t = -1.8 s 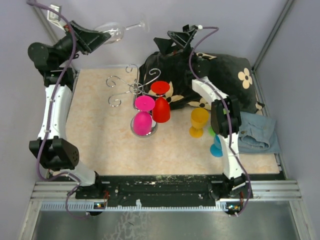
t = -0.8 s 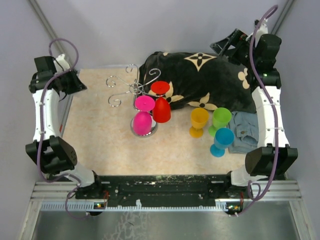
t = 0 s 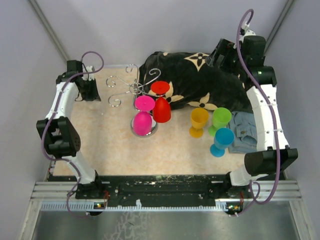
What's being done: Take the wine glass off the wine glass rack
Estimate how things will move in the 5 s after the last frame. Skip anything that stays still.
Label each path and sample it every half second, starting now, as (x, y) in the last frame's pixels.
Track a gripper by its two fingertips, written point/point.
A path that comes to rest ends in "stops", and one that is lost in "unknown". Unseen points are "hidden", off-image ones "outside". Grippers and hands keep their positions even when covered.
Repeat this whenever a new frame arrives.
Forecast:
robot's left gripper: (100, 101)/(101, 100) (95, 98)/(104, 96) (91, 91)/(102, 89) (79, 72)/(94, 72) (81, 72)/(95, 72) (84, 73)/(97, 73) (84, 73)/(97, 73) stops
robot's right gripper: (206, 60)/(223, 65) (197, 64)/(213, 68) (185, 74)/(200, 77) (172, 75)/(178, 82) (168, 77)/(171, 84) (166, 82)/(168, 86) (166, 85)/(166, 86) (166, 85)/(166, 85) (168, 83)/(168, 83) (169, 83)/(169, 83) (166, 88)/(167, 88)

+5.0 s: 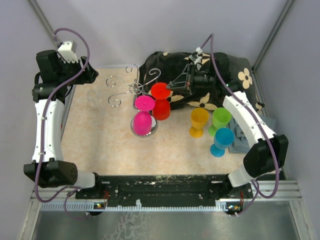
red wine glass: (161, 101) (157, 99) (158, 95) (163, 83) (180, 47) (181, 12) (150, 24) (147, 25) (136, 30) (128, 28) (109, 18)
robot's left gripper: (86, 73)/(98, 73) (86, 73)/(98, 73) (86, 73)/(98, 73) (86, 72)/(98, 72) (80, 61)/(93, 62) (93, 40)/(103, 38) (123, 38)/(124, 36) (124, 36)/(125, 36) (129, 34)/(129, 34) (126, 30)/(126, 32) (124, 32)/(124, 32)
robot's right gripper: (166, 88)/(166, 88) (163, 85)/(163, 85) (160, 83)/(160, 83) (169, 75)/(169, 75) (201, 60)/(201, 60) (197, 3)/(197, 3) (170, 16)/(170, 16) (169, 18)/(168, 19) (158, 23)/(157, 24) (160, 27)/(160, 28) (159, 30)/(158, 31)

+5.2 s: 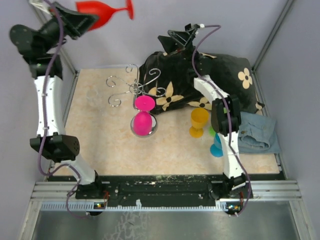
red wine glass: (101, 14) (53, 54) (61, 90) (73, 111) (79, 109) stops
robot's left gripper: (96, 15)/(96, 15) (55, 53)/(55, 53) (68, 97)/(68, 97) (79, 108)/(79, 108) (81, 105)/(86, 103) (71, 100)/(85, 96) (58, 68)/(75, 64) (64, 59)/(78, 55) (69, 60)/(81, 56) stops
robot's right gripper: (169, 31)/(160, 36) (190, 17)/(191, 22) (185, 37)/(190, 43) (187, 40)/(192, 45) (187, 42)/(194, 46) (187, 48)/(194, 52) (173, 73)/(180, 77) (168, 93)/(172, 97) (157, 99)/(160, 102) (153, 103)/(156, 106) (151, 104)/(151, 104)

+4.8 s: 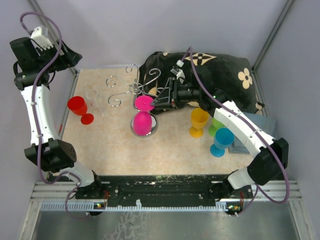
pink wine glass: (143, 116) (144, 112) (143, 109) (142, 108) (140, 113) (139, 111) (141, 109) (146, 103) (153, 108) (156, 85) (158, 56)
robot's left gripper: (69, 59)/(81, 56) (69, 60)/(82, 57) (70, 60)/(82, 57) (70, 60)/(82, 57) (70, 60)/(82, 57) (70, 60)/(82, 57) (70, 60)/(82, 57) (70, 60)/(82, 57) (69, 59)/(82, 55) (68, 56)/(80, 53) (67, 49)/(79, 46)
robot's right gripper: (151, 104)/(153, 106) (151, 103)/(151, 104) (150, 101)/(150, 101) (150, 100)/(150, 100) (147, 104)/(148, 104) (145, 102)/(145, 102) (146, 99)/(146, 99) (151, 93)/(151, 94) (158, 99)/(159, 99) (172, 90)/(172, 91) (182, 56)/(182, 56)

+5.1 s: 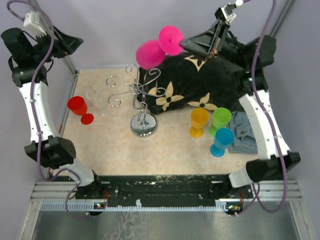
pink wine glass: (158, 49) (149, 24) (142, 17) (135, 20) (127, 24) (85, 15) (43, 42) (68, 85) (87, 107) (90, 118) (92, 120)
robot's left gripper: (73, 43)/(82, 40) (110, 29)/(110, 28) (120, 29)/(119, 31) (123, 26)/(121, 30) (120, 28)/(120, 28) (80, 18)/(80, 18) (48, 50)/(48, 50) (76, 92)/(76, 92) (93, 107)/(93, 107) (97, 118)/(97, 118) (96, 119)/(101, 119)
robot's right gripper: (180, 42)/(180, 43) (171, 10)/(171, 10) (168, 12)/(168, 12) (160, 20)/(160, 20) (162, 25)/(161, 25) (171, 28)/(160, 34) (193, 23)/(195, 23) (187, 43)/(196, 47) (190, 44)/(200, 49) stops

